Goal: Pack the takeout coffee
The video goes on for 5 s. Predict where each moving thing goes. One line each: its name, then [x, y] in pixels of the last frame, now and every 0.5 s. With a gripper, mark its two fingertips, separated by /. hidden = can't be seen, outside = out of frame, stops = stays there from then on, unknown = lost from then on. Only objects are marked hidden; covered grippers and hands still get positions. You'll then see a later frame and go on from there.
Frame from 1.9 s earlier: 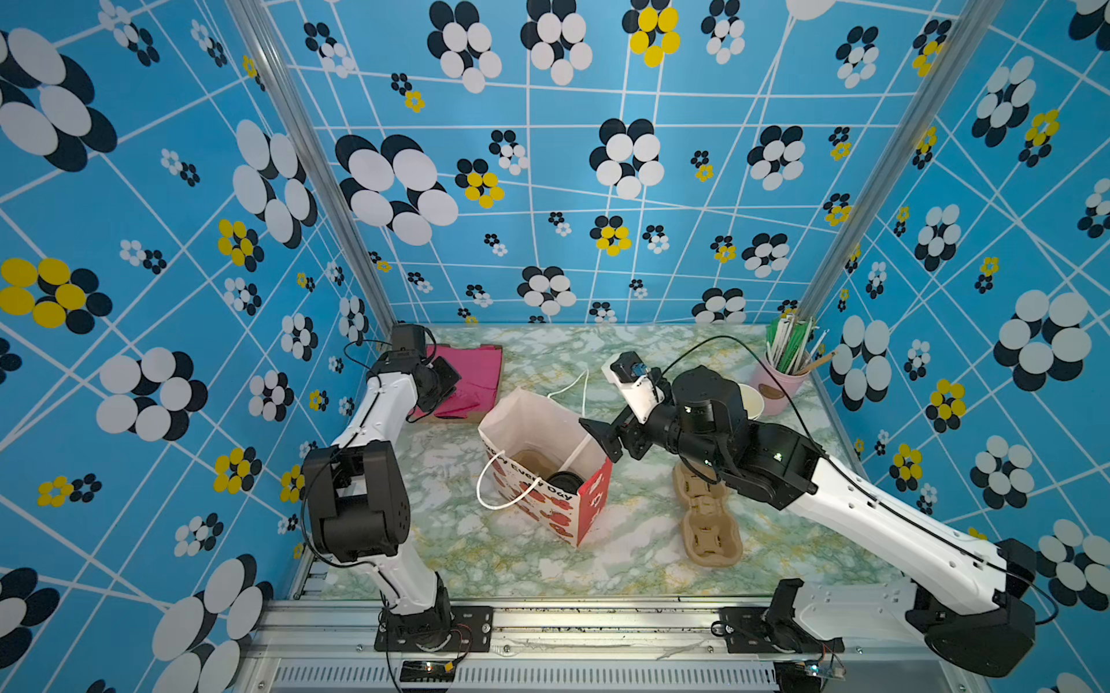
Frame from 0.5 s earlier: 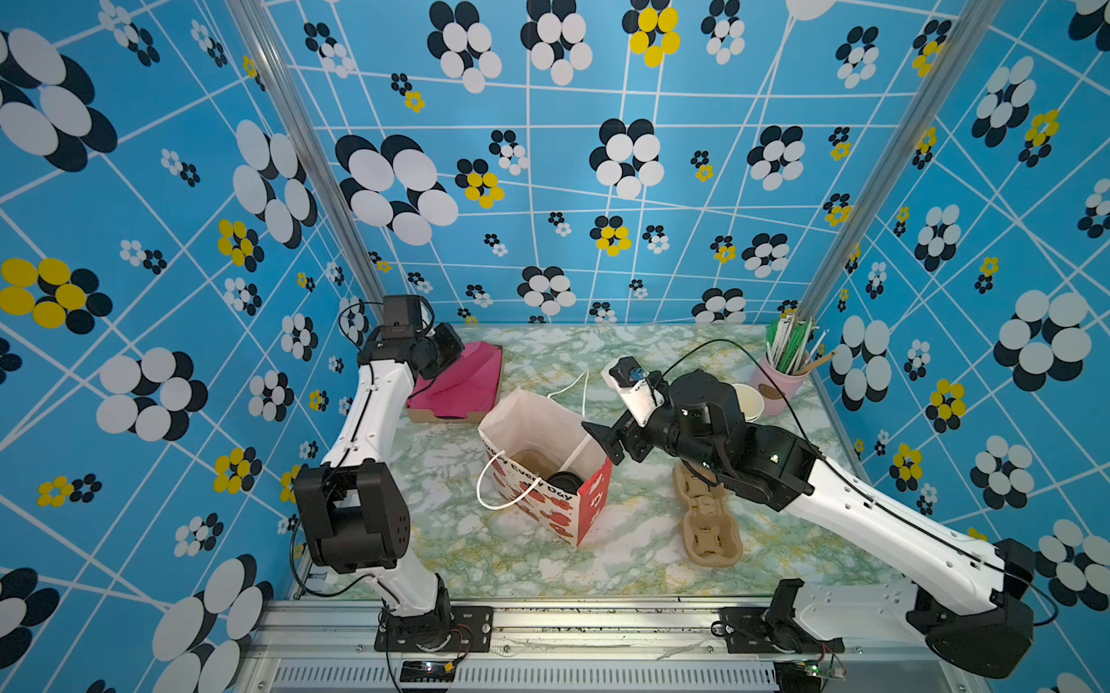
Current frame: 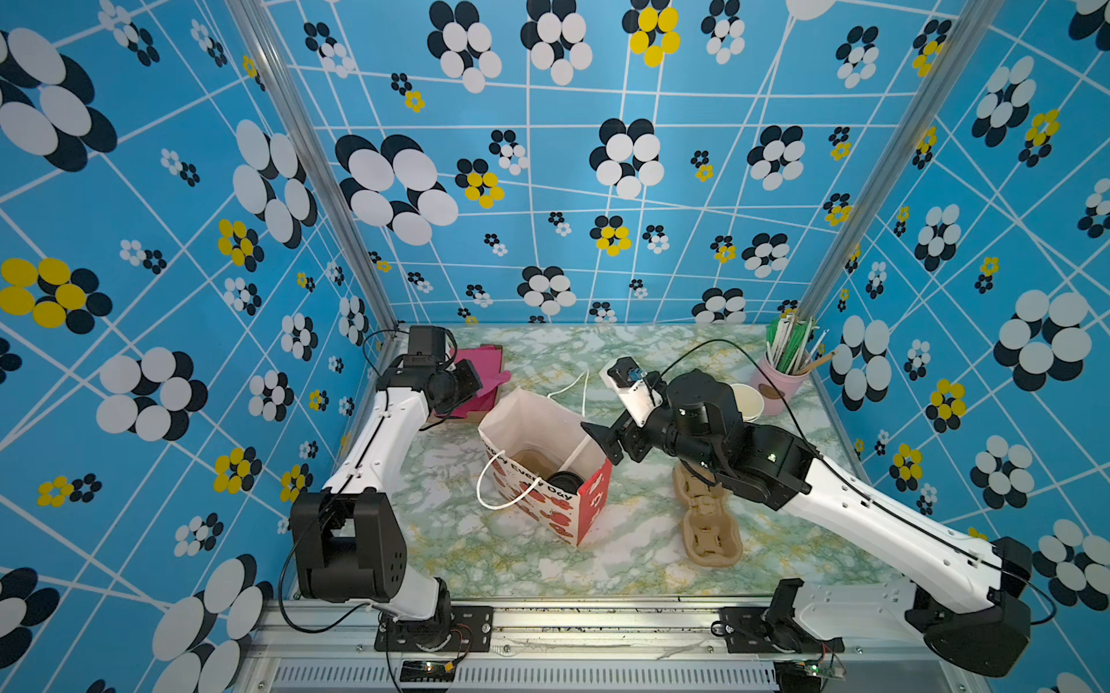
pink napkin: [465, 379] [466, 380] [466, 381] [464, 381] [461, 380] [461, 378] [461, 378] [461, 378] [453, 364] [453, 322] [469, 321]
robot's left gripper: [475, 387]/[476, 386] [480, 368]/[480, 367] [482, 357]/[486, 355] [468, 355]/[491, 339] [461, 399]/[480, 365] [461, 401]/[469, 366] [459, 414]/[462, 384] [456, 396]/[457, 386] [445, 362]/[445, 362] [443, 321]/[443, 320] [498, 319]/[499, 319]
robot's right gripper: [584, 424]/[620, 384] [583, 426]/[619, 385] [580, 431]/[614, 390] [581, 430]/[616, 389] [583, 430]/[618, 389] [591, 434]/[626, 393] [592, 434]/[627, 393] [591, 435]/[625, 394] [590, 435]/[625, 394] [597, 423]/[634, 380] [562, 389]/[597, 340]

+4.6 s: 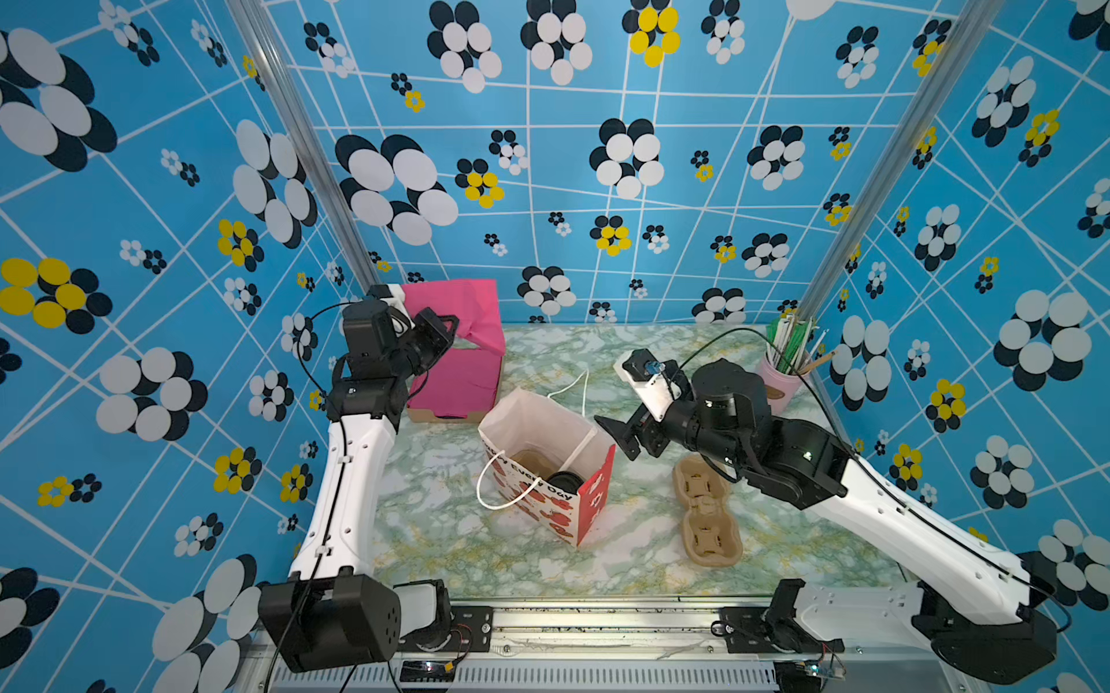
pink napkin: [454, 314] [472, 323] [490, 332] [508, 341] [506, 353] [505, 366] [503, 393] [516, 410] [529, 427] [539, 441] [539, 443]
robot's left gripper: [456, 319]/[456, 319] [506, 324]/[507, 323] [521, 348]/[521, 348] [512, 353]/[512, 353] [507, 357]/[507, 357] [504, 370]/[504, 370] [501, 398]/[501, 398] [505, 420]/[506, 421] [515, 425]/[527, 427] [501, 407]/[542, 417] [438, 397]/[492, 393]
robot's right gripper: [597, 418]/[634, 374] [557, 388]/[590, 338] [545, 383]/[559, 354] [555, 373]/[555, 371] [556, 391]/[568, 369] [587, 406]/[623, 357] [595, 415]/[634, 365] [595, 414]/[634, 366] [594, 415]/[633, 366] [594, 418]/[632, 370] [617, 401]/[660, 364]

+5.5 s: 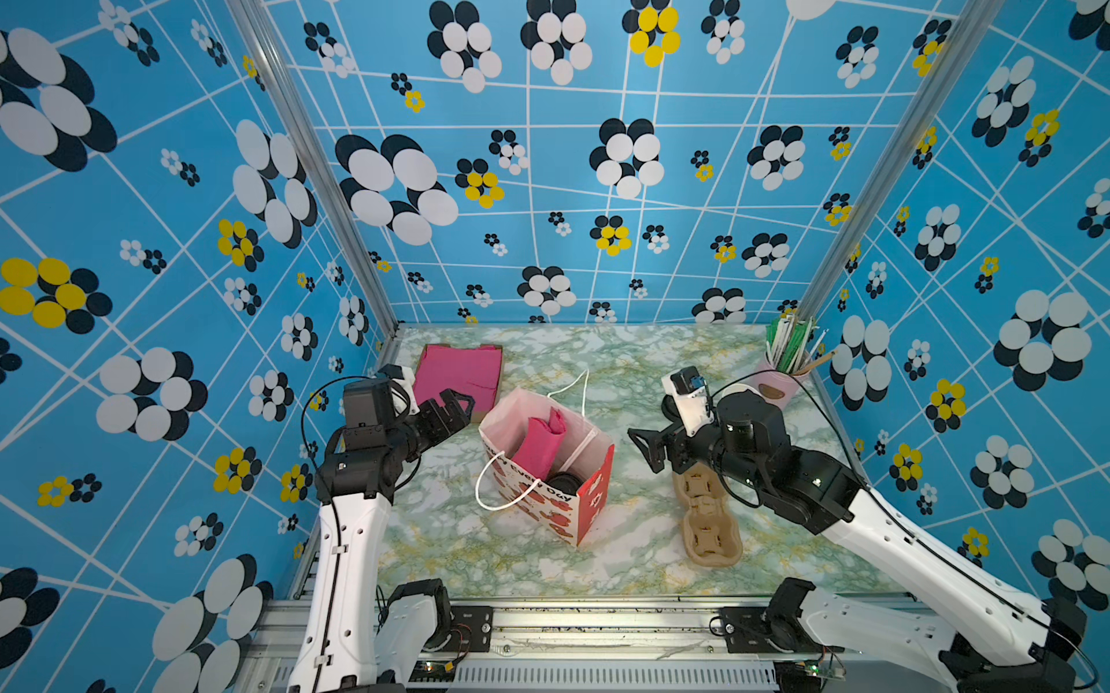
pink napkin: [539, 444] [539, 444] [539, 442] [530, 436] [521, 430] [513, 426] stops
red and white paper bag: [546, 466] [546, 466] [545, 463] [537, 457] [530, 451] [524, 446] stops
coffee cup with black lid: [564, 490] [564, 490] [562, 489] [559, 480] [557, 471] [554, 465] stops
robot's left gripper: [437, 423]/[472, 400] [450, 425]/[480, 401] [451, 423]/[480, 400] [451, 425]/[481, 402] [451, 425]/[481, 402] [451, 428]/[481, 405] [450, 427]/[480, 404] [398, 430]/[439, 403] [380, 458]/[416, 426] [387, 456]/[426, 429] [414, 433]/[456, 421]
robot's right gripper: [630, 431]/[670, 406] [609, 485]/[642, 456] [605, 470]/[643, 444] [600, 457]/[639, 431] [592, 437]/[631, 413] [583, 427]/[622, 404] [584, 419]/[623, 398] [643, 397]/[688, 382] [730, 414]/[778, 423] [733, 420]/[778, 429] [722, 411]/[766, 415]

